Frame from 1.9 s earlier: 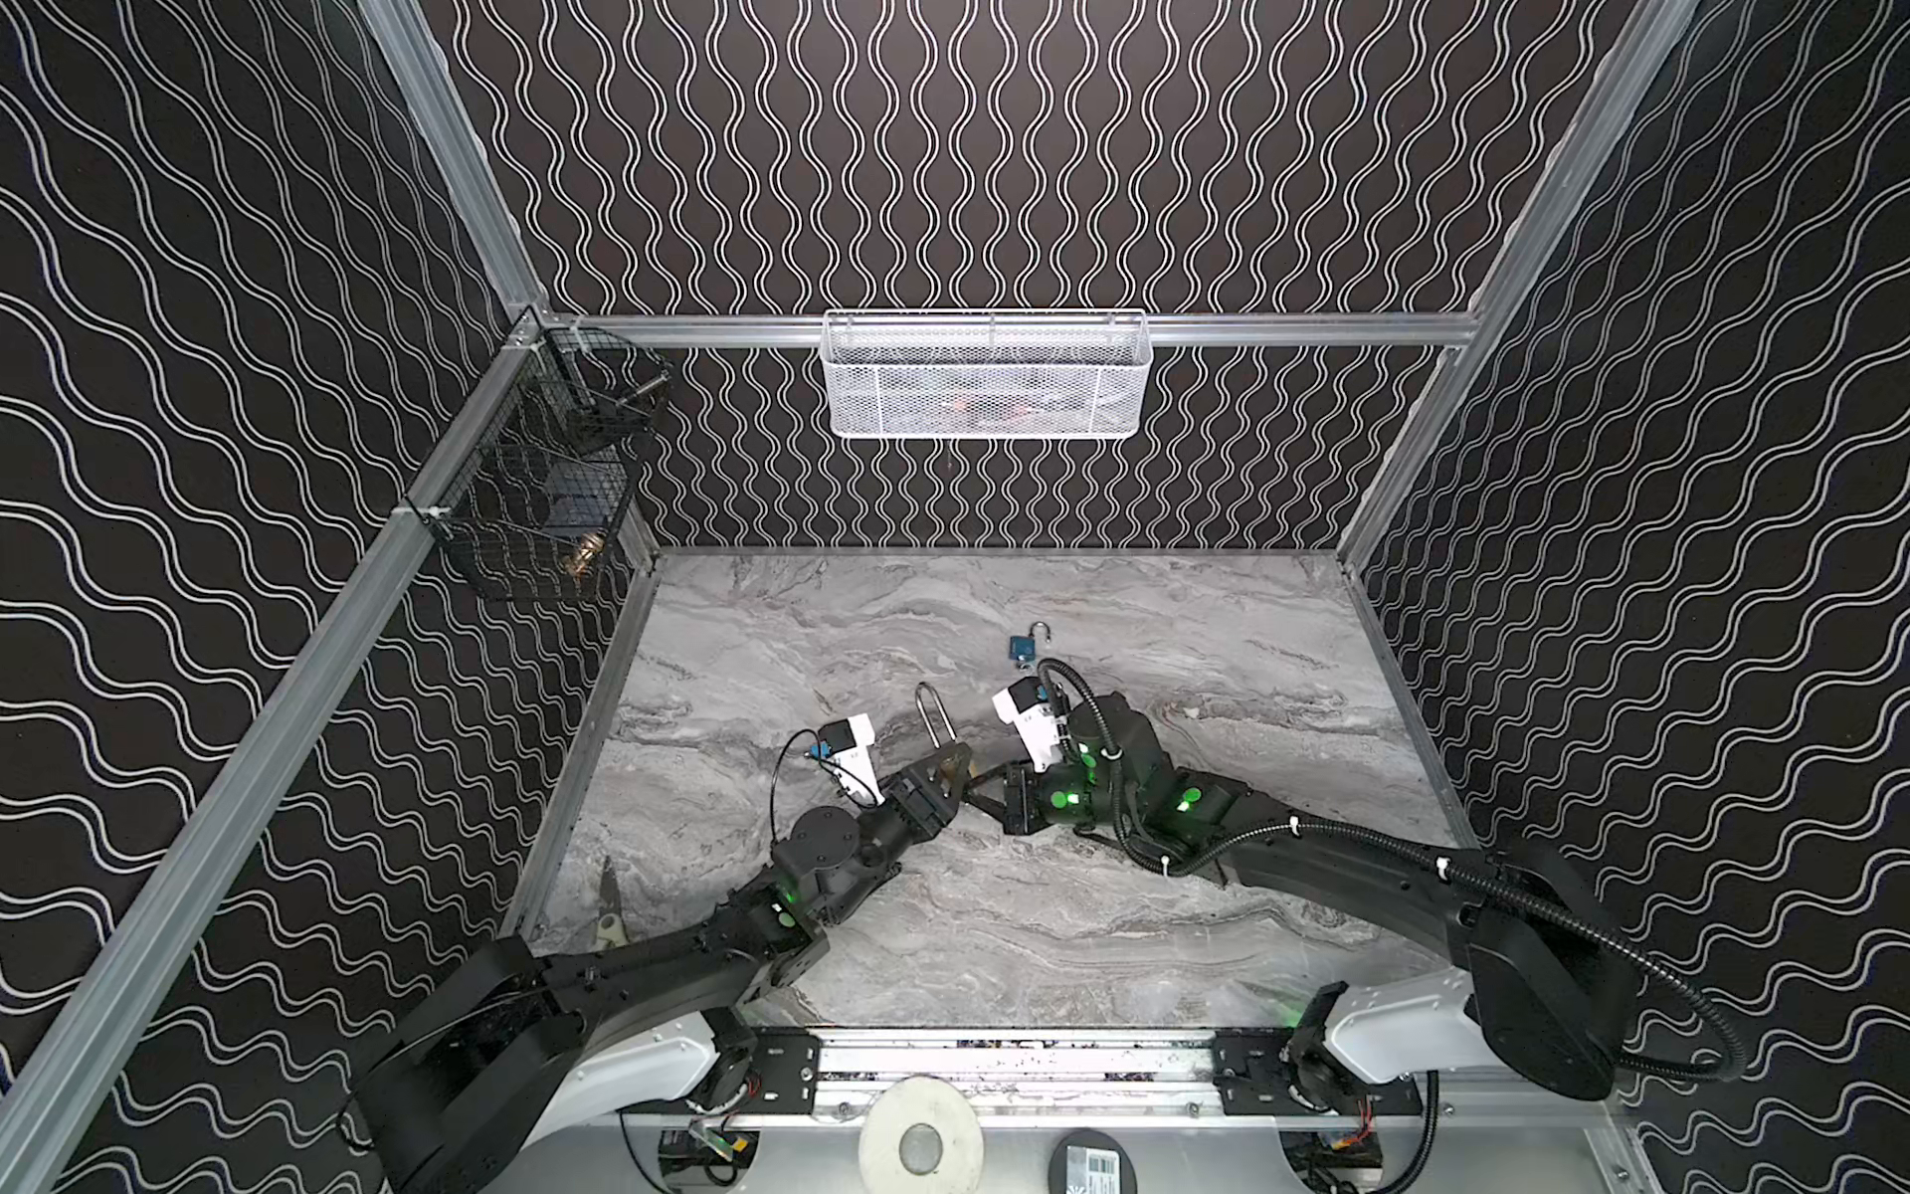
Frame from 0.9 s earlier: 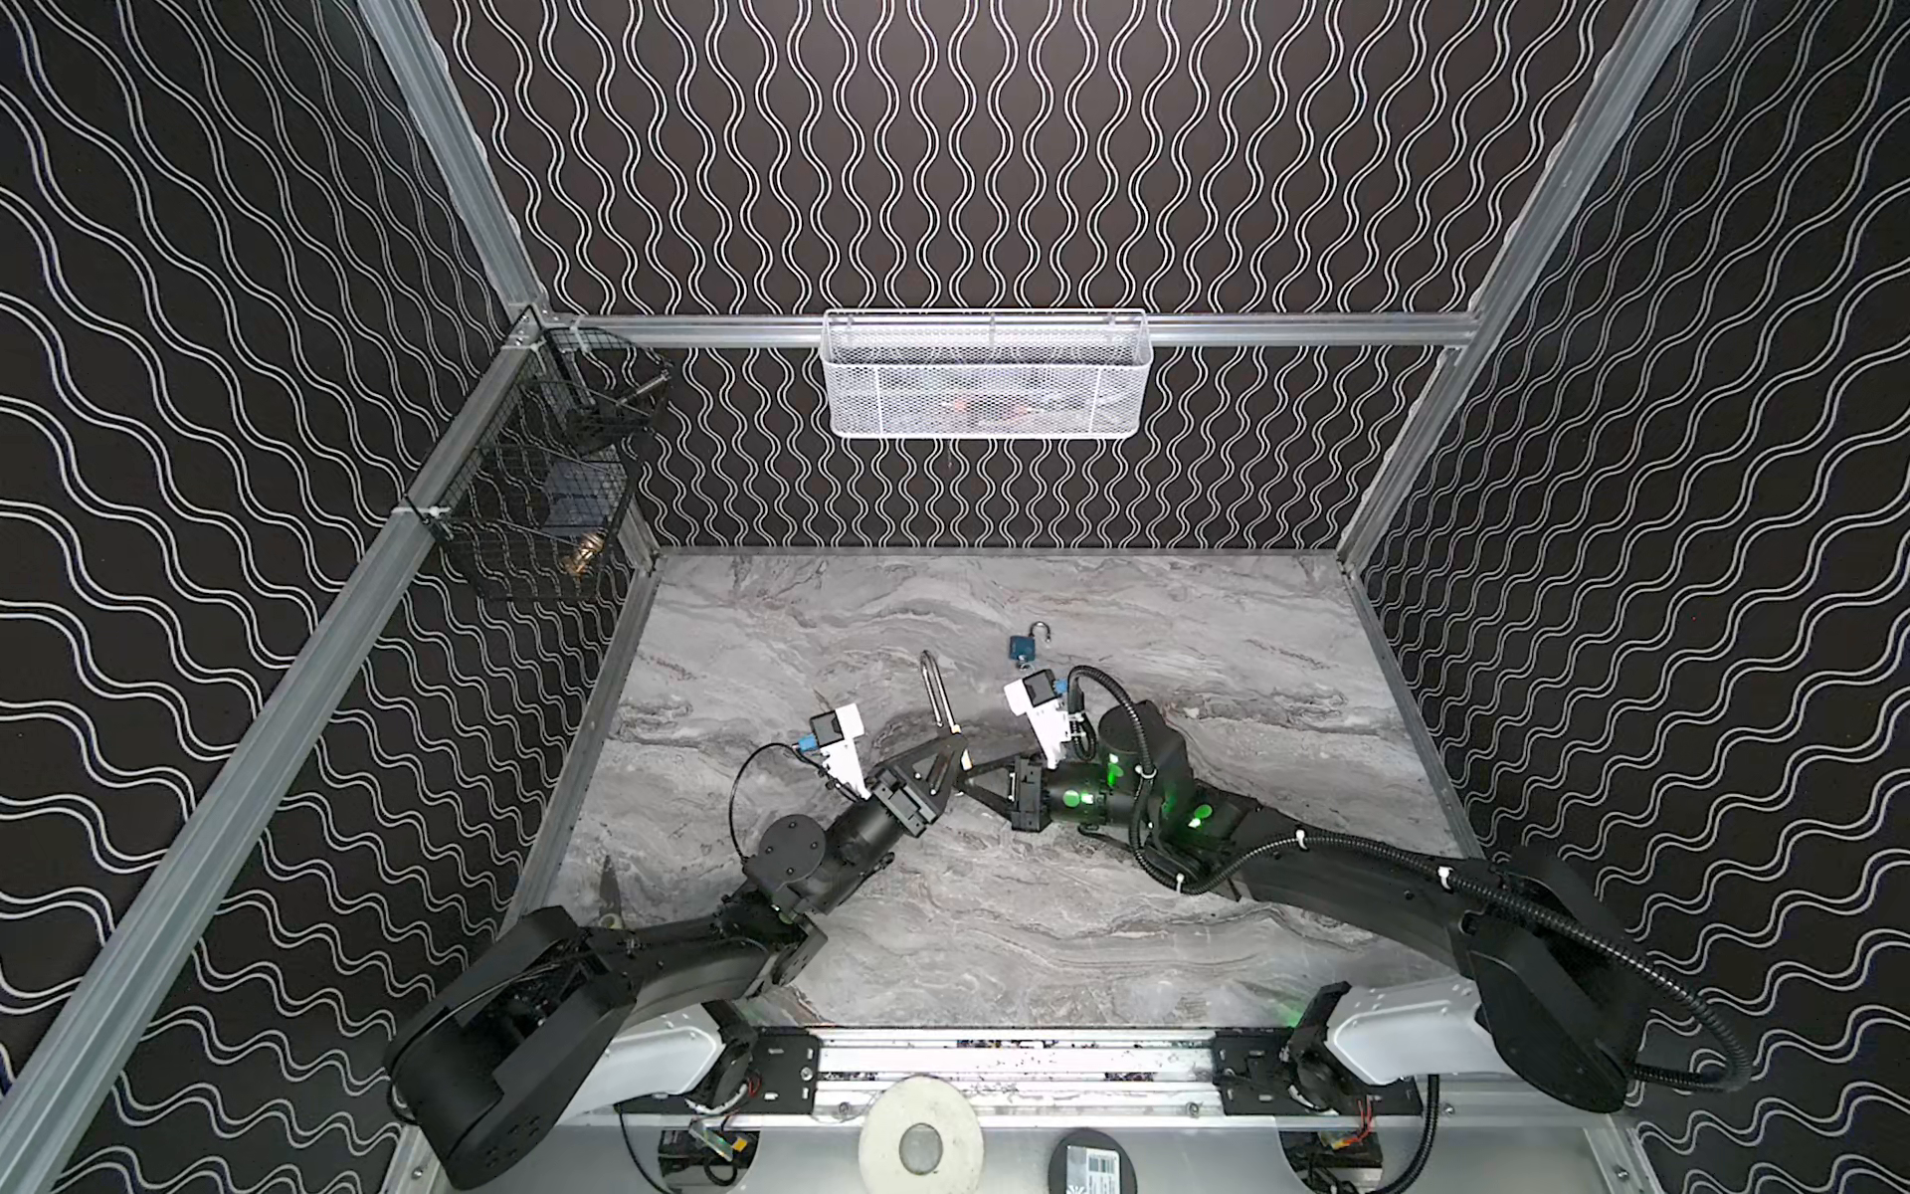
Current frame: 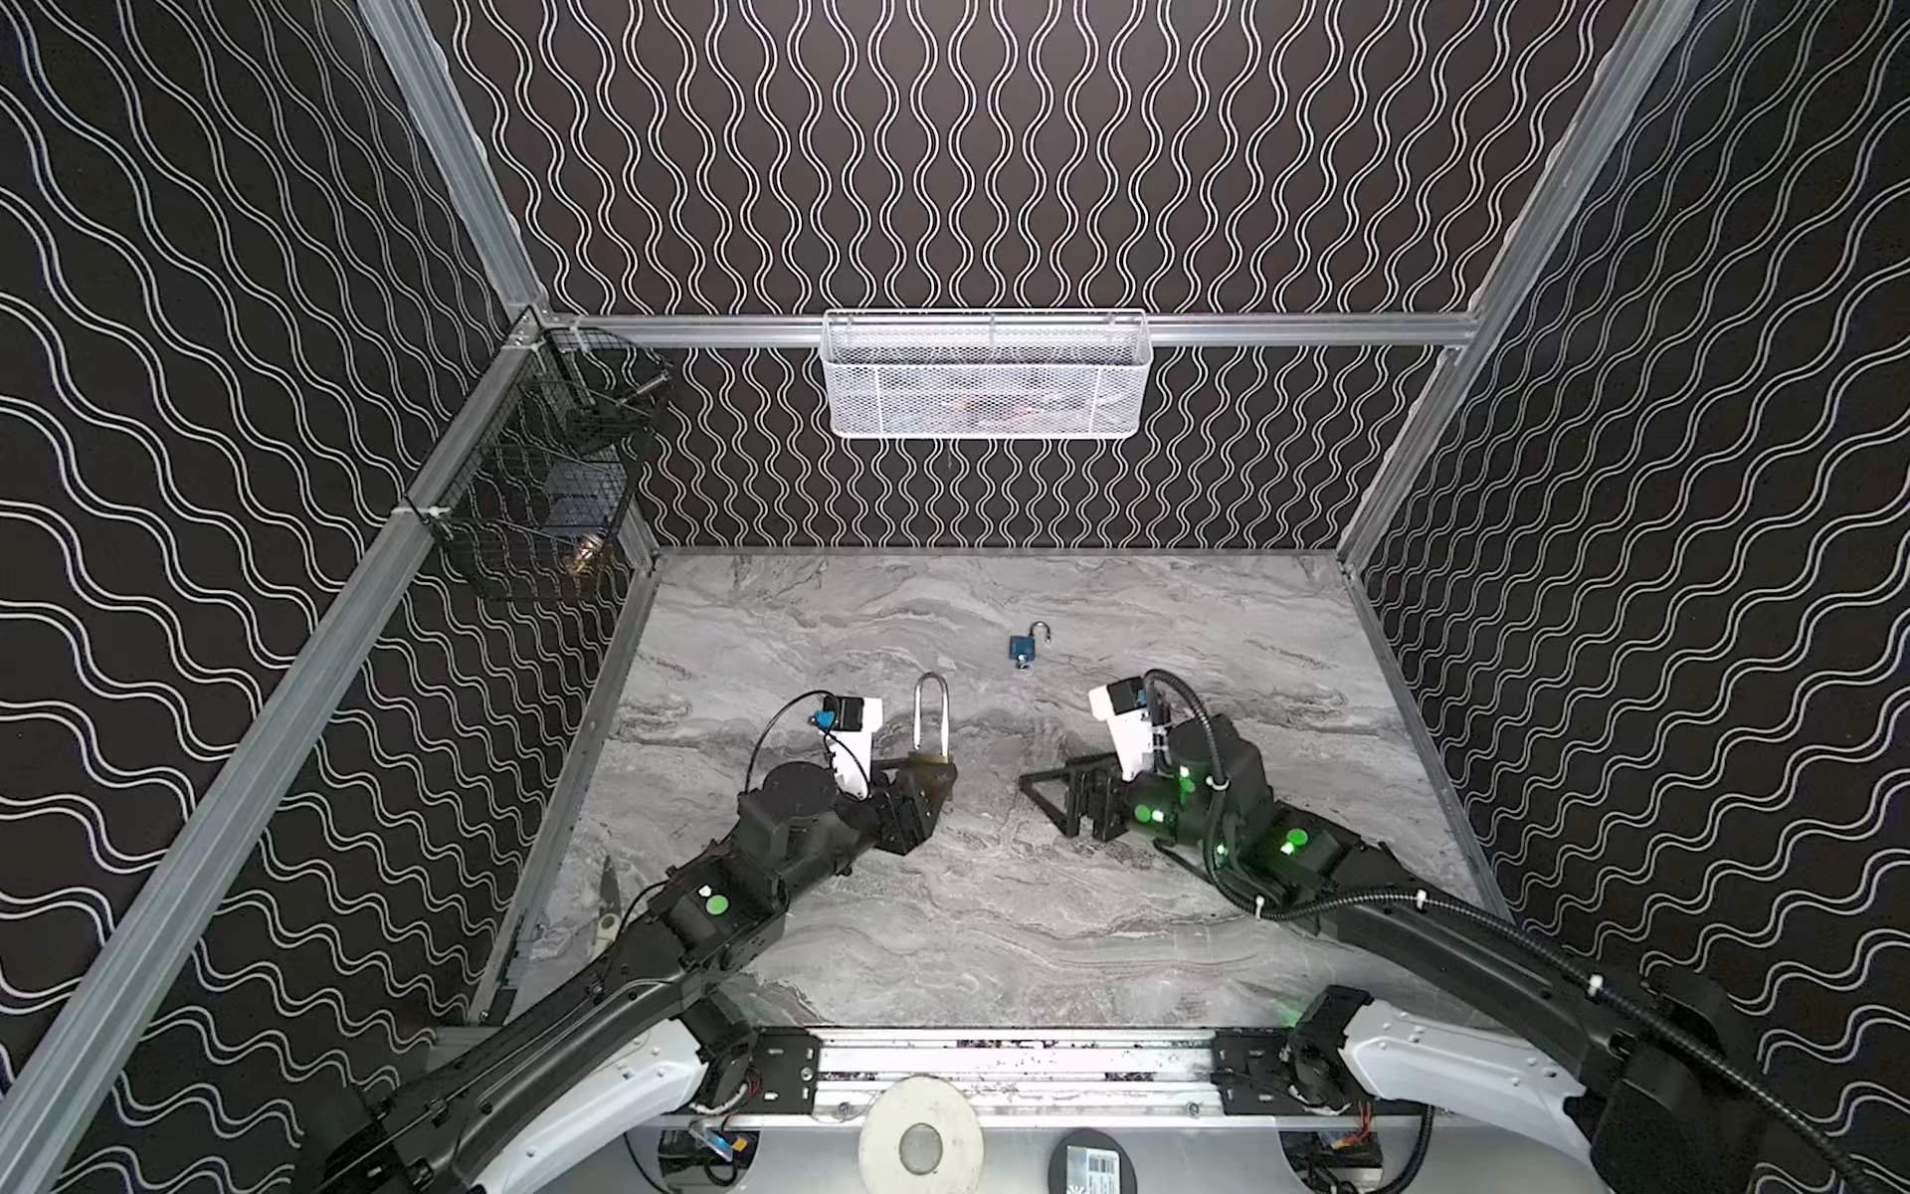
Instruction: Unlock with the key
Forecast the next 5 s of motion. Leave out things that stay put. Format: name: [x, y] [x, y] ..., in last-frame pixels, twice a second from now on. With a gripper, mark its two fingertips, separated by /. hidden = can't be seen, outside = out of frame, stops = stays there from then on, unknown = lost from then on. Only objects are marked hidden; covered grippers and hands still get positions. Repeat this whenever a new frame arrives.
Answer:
brass padlock with long shackle: [931, 749] [967, 776] [973, 773] [977, 770] [966, 766] [960, 756] [956, 743] [973, 761] [967, 746] [977, 724] [993, 680]
left gripper: [925, 767]/[940, 794] [955, 788]/[964, 818] [963, 783]/[970, 815] [968, 778]/[975, 810] [957, 772]/[966, 801] [948, 760]/[960, 790] [944, 748]/[956, 778] [958, 764]/[967, 794] [949, 755]/[964, 782] [961, 730]/[974, 757] [978, 684]/[996, 702]
right gripper: [1021, 776]/[1021, 788] [1006, 737]/[997, 755] [988, 731]/[987, 750] [977, 724]/[982, 746] [988, 719]/[991, 742] [994, 721]/[994, 735] [1019, 730]/[1019, 739] [1024, 710]/[1021, 737] [1024, 713]/[1021, 740] [1039, 748]/[1038, 763] [1057, 765]/[1057, 777]

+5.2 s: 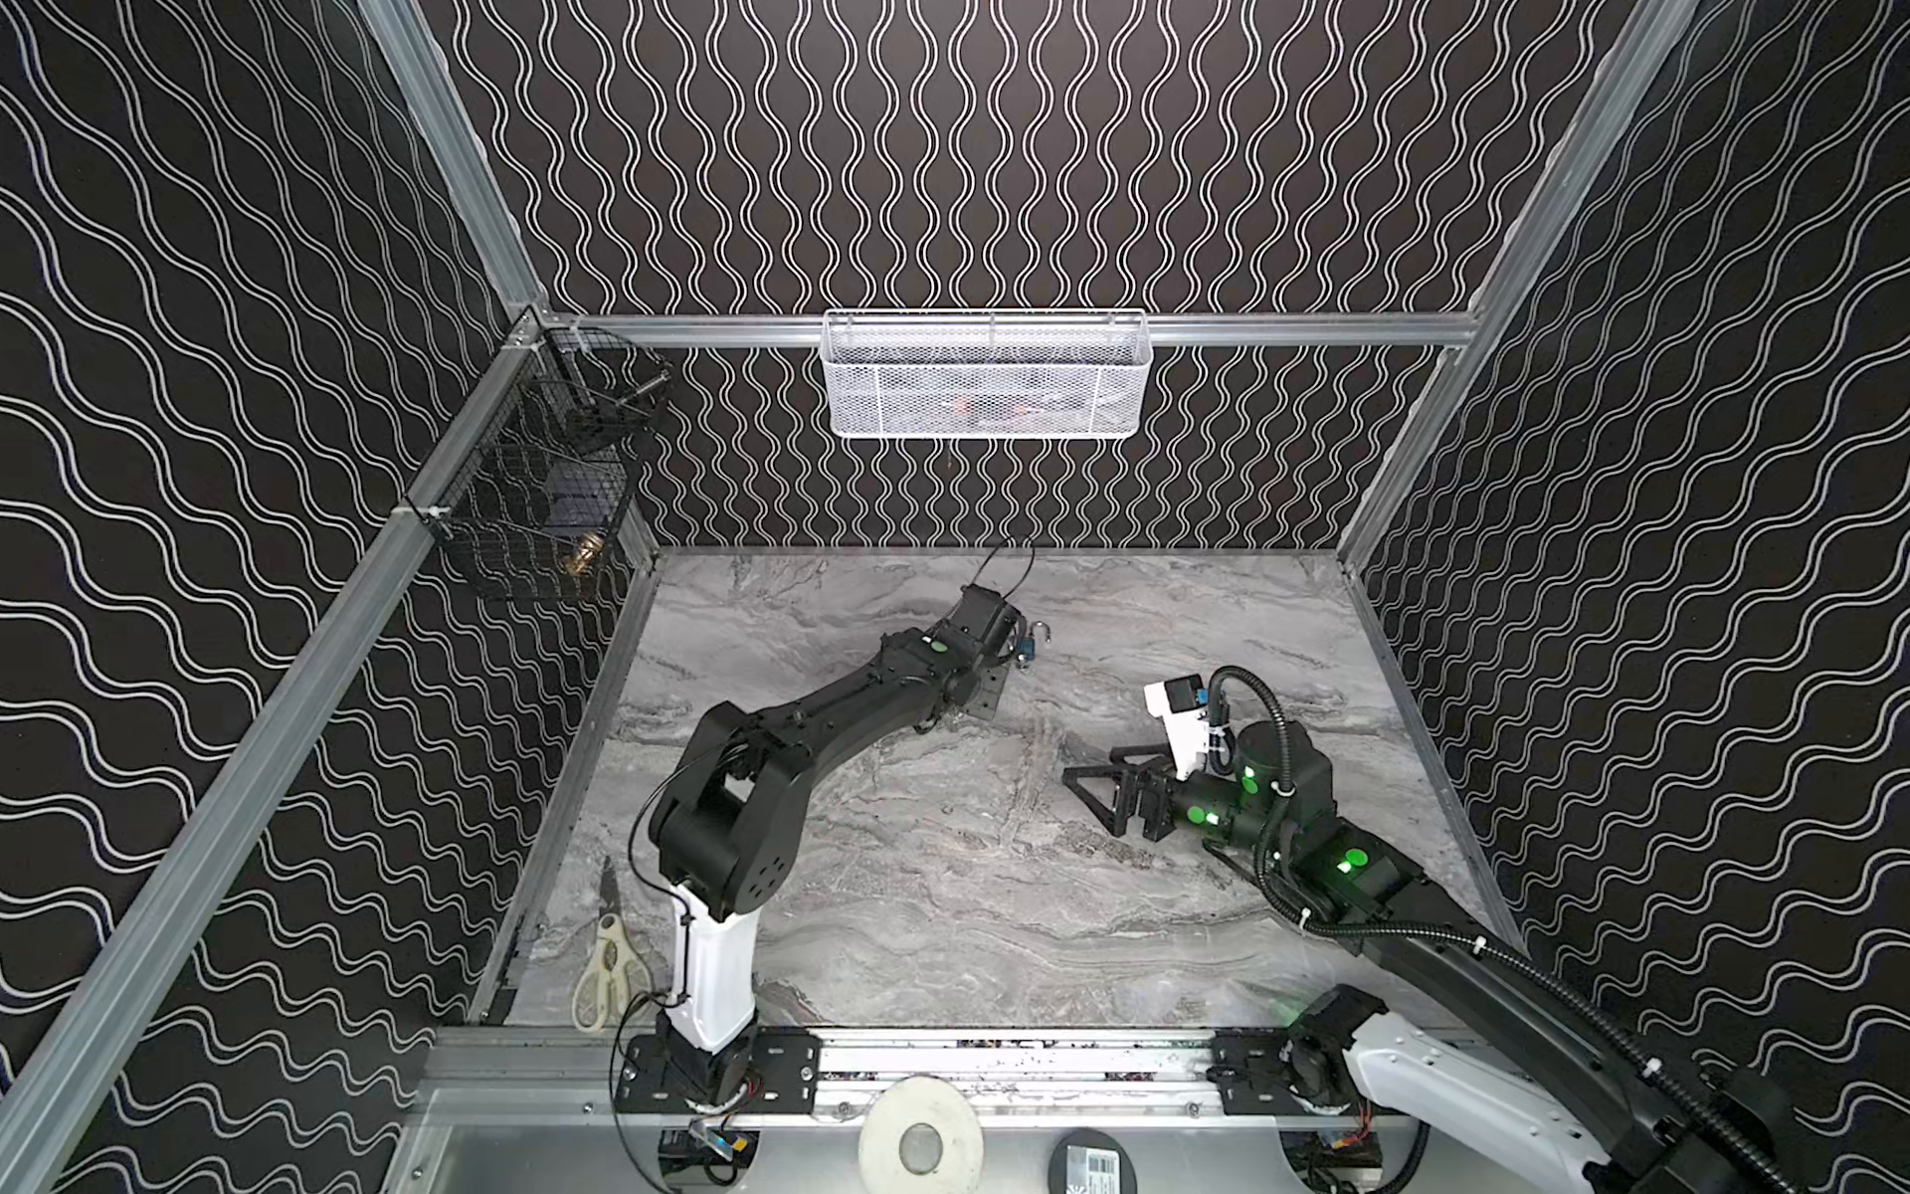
brass padlock with long shackle: [1000, 660] [938, 657] [931, 657] [931, 663] [931, 678] [934, 688] stops
left gripper: [985, 663]/[1006, 678] [926, 666]/[950, 677] [920, 666]/[944, 675] [922, 669]/[946, 681] [922, 684]/[946, 696] [922, 692]/[939, 710] [928, 690]/[937, 716] [858, 690]/[892, 722] [701, 766]/[826, 778] [711, 746]/[816, 750] [723, 716]/[816, 716]
right gripper: [1065, 770]/[1065, 782] [1052, 773]/[1052, 785] [1048, 773]/[1048, 785] [1047, 767]/[1047, 779] [1028, 737]/[1028, 749] [1006, 698]/[1006, 710] [991, 681]/[991, 693] [1074, 694]/[1074, 718] [1224, 733]/[1212, 781] [1249, 725]/[1233, 777] [1246, 701]/[1232, 754]

